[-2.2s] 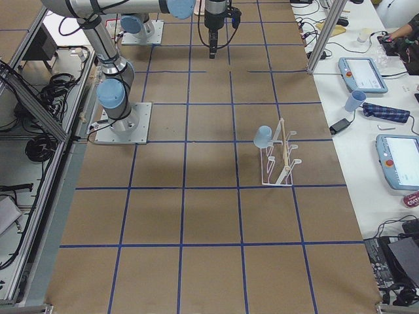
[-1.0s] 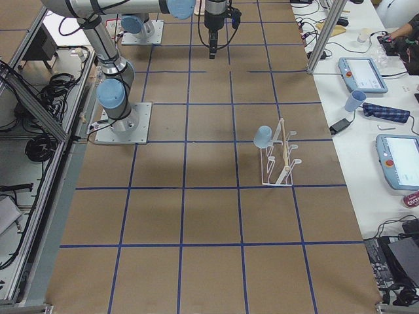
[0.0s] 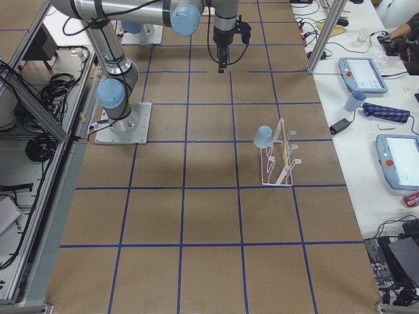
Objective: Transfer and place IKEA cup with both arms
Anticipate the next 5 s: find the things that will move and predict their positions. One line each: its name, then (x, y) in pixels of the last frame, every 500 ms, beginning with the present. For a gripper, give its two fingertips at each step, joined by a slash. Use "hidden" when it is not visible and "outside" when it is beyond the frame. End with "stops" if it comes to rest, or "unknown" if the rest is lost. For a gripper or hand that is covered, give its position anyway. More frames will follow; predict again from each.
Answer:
robot's right gripper: (220, 59)/(221, 73) (234, 86)/(241, 101) (248, 110)/(256, 125) (256, 122)/(264, 137) (257, 126)/(265, 140) (257, 126)/(265, 140) (257, 127)/(264, 140) (258, 129)/(263, 140) (258, 129)/(263, 139) (258, 130)/(262, 138) (261, 133)/(261, 133)

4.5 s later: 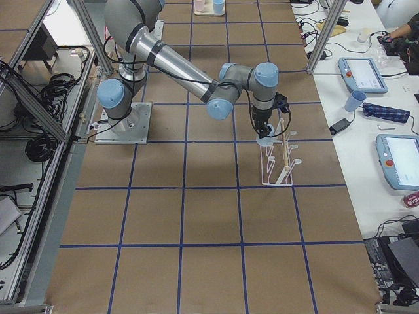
light blue cup: (265, 135) (265, 136) (265, 136) (265, 137) (266, 137) (265, 137) (264, 137) (265, 136) (265, 135) (263, 121) (260, 106)
robot's right gripper: (257, 130)/(262, 138) (261, 133)/(261, 133) (259, 127)/(265, 139) (259, 124)/(267, 139) (260, 124)/(267, 140) (263, 124)/(270, 140) (264, 126)/(271, 141) (265, 128)/(269, 140) (265, 127)/(270, 138) (266, 117)/(271, 128) (259, 96)/(264, 108)

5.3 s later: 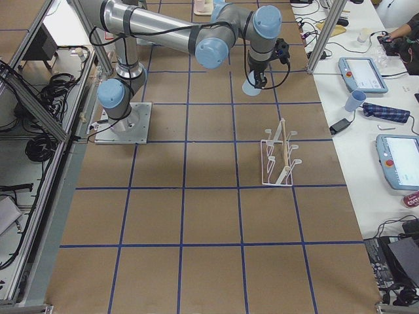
light blue cup: (253, 84) hidden hidden hidden (240, 13) (235, 9) (233, 7) (231, 6) stops
robot's left gripper: outside outside outside outside outside (229, 1)/outside (230, 6)/outside (232, 9)/outside (233, 8)/outside (233, 7)/outside (234, 4)/outside
robot's right gripper: (252, 73)/(257, 86) (247, 37)/(247, 53) (247, 19)/(242, 34) (249, 16)/(243, 30) (246, 13)/(239, 25) (243, 11)/(234, 23) (238, 7)/(230, 18) stops

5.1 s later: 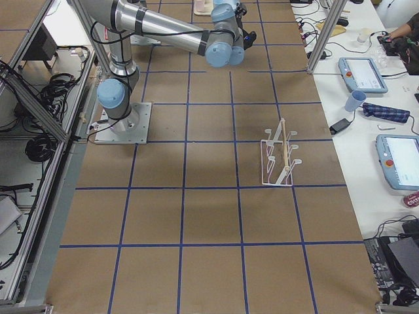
robot's left gripper: (234, 4)/outside (235, 3)/(236, 1) (236, 2)/(236, 1) (236, 1)/(237, 1) (244, 6)/(245, 5) (242, 7)/(242, 7) outside outside outside outside outside
robot's right gripper: (238, 5)/(230, 16) (238, 5)/(229, 16) (240, 5)/(228, 19) (244, 6)/(231, 21) (241, 13)/(227, 31) (232, 28)/(221, 47) (223, 39)/(217, 54) (214, 46)/(209, 59) (213, 46)/(209, 59) (217, 40)/(213, 54) (215, 40)/(212, 53)

